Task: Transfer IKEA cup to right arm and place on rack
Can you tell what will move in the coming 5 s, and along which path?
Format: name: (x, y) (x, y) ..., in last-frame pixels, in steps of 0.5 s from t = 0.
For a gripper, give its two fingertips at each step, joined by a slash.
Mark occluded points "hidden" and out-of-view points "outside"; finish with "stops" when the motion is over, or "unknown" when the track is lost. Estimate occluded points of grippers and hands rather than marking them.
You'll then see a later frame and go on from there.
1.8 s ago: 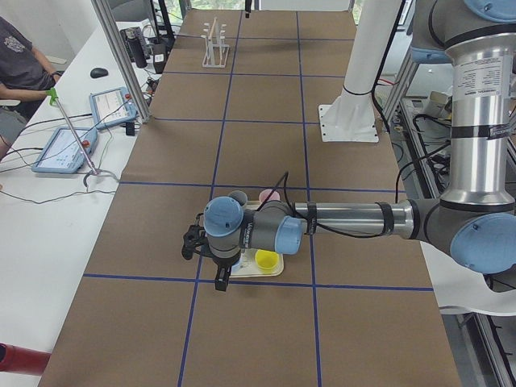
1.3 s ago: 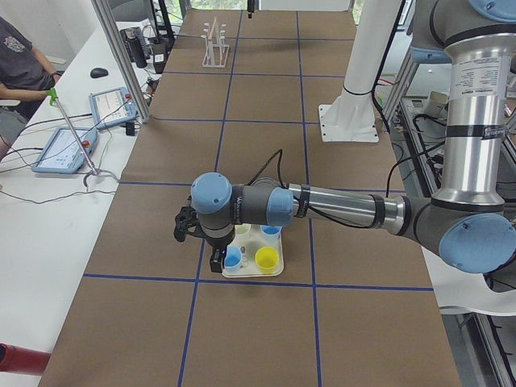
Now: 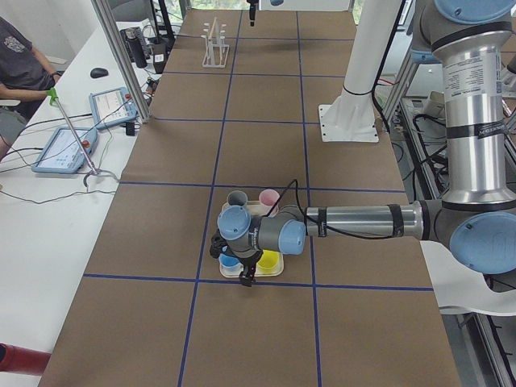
yellow cup: (267, 260) (267, 260) (268, 260) (265, 252) (262, 244) (255, 218) (242, 176) (227, 132) (227, 106) (234, 88) (241, 69)
robot's left gripper: (252, 280)/(260, 254) (259, 280)/(267, 256) (264, 274)/(268, 261) (265, 266)/(266, 266) (257, 256)/(257, 255) (250, 219)/(250, 218) (236, 160)/(236, 159) (229, 122)/(229, 122) (230, 113)/(230, 112) (241, 95)/(241, 95) (247, 73)/(247, 73)
robot's right gripper: (252, 28)/(253, 23) (253, 29)/(253, 24) (253, 29)/(254, 24) (253, 29)/(253, 24) (252, 30)/(252, 25) (249, 36)/(249, 32) (244, 44)/(244, 43) (239, 53)/(240, 55) (240, 60)/(242, 64) (241, 62)/(244, 67) (244, 55)/(247, 64)

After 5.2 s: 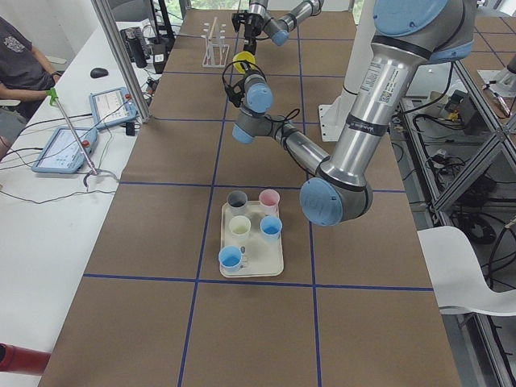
yellow cup: (244, 62) (248, 58) (252, 54) (255, 52) (259, 51) (262, 51) (242, 44) (228, 35) (216, 25) stops
robot's left gripper: (250, 70)/(250, 70) (256, 68)/(256, 68) (260, 66)/(259, 65) (264, 59)/(264, 59) (268, 57)/(267, 56) (272, 60)/(266, 54) (264, 68)/(254, 56) (238, 91)/(232, 76) (219, 116)/(215, 96) (214, 124)/(210, 103) (208, 129)/(204, 108)
robot's right gripper: (246, 50)/(249, 61) (251, 39)/(255, 55) (255, 37)/(259, 55) (257, 38)/(261, 57) (257, 38)/(261, 56) (258, 42)/(261, 55) (247, 36)/(249, 49) (215, 31)/(216, 39) (215, 23)/(214, 25) (217, 19)/(217, 19) (225, 25)/(225, 24)

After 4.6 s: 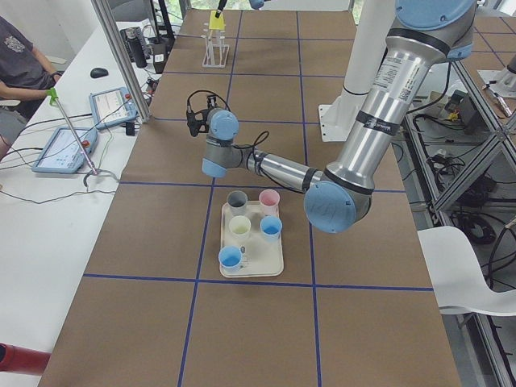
yellow cup: (216, 21) (219, 24) (222, 27) (225, 30) (225, 33) (224, 37) (224, 41) stops
robot's left gripper: (211, 125)/(207, 105) (208, 129)/(204, 108) (208, 130)/(204, 109) (208, 132)/(205, 111) (209, 133)/(205, 112) (209, 133)/(205, 112) (209, 133)/(205, 112) (207, 149)/(205, 128) (197, 189)/(199, 167) (193, 246)/(200, 224) (217, 276)/(222, 254)
robot's right gripper: (220, 21)/(219, 20) (226, 27)/(225, 25) (226, 29)/(226, 27) (225, 28)/(224, 26) (225, 32)/(224, 30) stops

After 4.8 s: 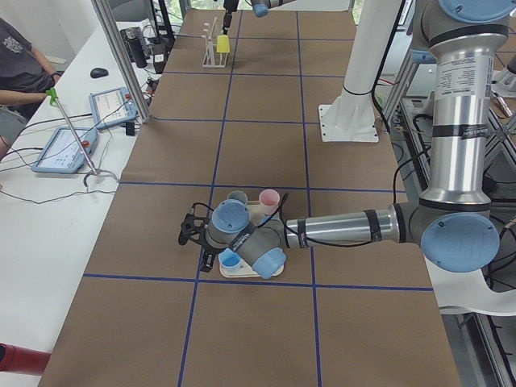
light blue cup: (231, 259) hidden hidden hidden hidden hidden hidden hidden (258, 45) (260, 44) (264, 42)
robot's left gripper: (208, 269)/(214, 246) (224, 279)/(229, 257) (231, 276)/(233, 268) (231, 258)/(231, 257) (225, 237)/(225, 236) (220, 204)/(220, 203) (220, 139)/(220, 139) (237, 90)/(237, 89) (255, 62)/(255, 62) (264, 52)/(264, 51) (266, 51)/(266, 50)
robot's right gripper: (225, 36)/(224, 32) (225, 36)/(224, 32) (227, 35)/(226, 31) (234, 31)/(233, 29) (238, 35)/(238, 35) (239, 37)/(240, 37) (241, 38)/(244, 42) (244, 40)/(247, 46) (248, 36)/(251, 46) (256, 31)/(259, 46) (264, 28)/(267, 47)

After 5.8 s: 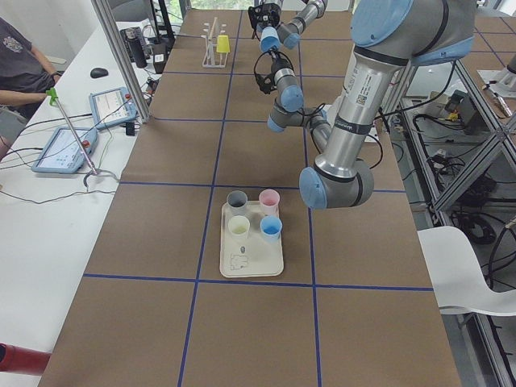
light blue cup: (269, 40) (269, 40) (264, 39) (254, 39) (244, 39) (237, 32) (230, 24) (225, 18) (223, 21) (222, 24) (221, 26)
robot's left gripper: (273, 48)/(273, 48) (273, 49)/(273, 48) (274, 51)/(271, 46) (266, 61)/(258, 45) (233, 91)/(227, 72) (196, 131)/(192, 108) (179, 156)/(179, 133) (173, 174)/(175, 151) (173, 185)/(176, 162) stops
robot's right gripper: (265, 27)/(269, 47) (266, 29)/(270, 47) (267, 32)/(269, 46) (259, 30)/(262, 43) (244, 32)/(245, 41) (234, 25)/(235, 29) (227, 16)/(227, 15) (226, 17)/(225, 14) (224, 21)/(223, 16) (222, 24)/(222, 19) (220, 26)/(220, 21)

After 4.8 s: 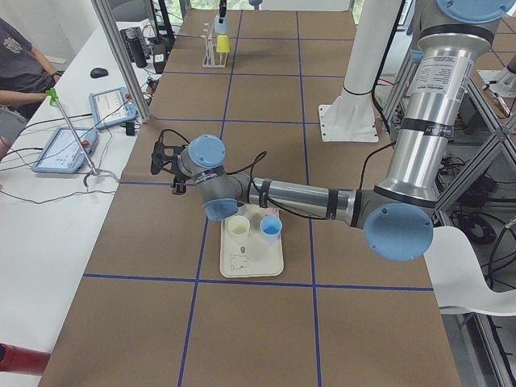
light blue cup: (221, 26) (221, 27) (222, 30) (223, 36) stops
robot's left gripper: (174, 187)/(177, 163) (174, 187)/(178, 163) (175, 187)/(178, 164) (175, 188)/(179, 164) (175, 198)/(179, 174) (179, 213)/(183, 189) (194, 235)/(199, 212) (243, 246)/(244, 224) (269, 248)/(269, 228) (273, 245)/(274, 228) (274, 237)/(274, 234)

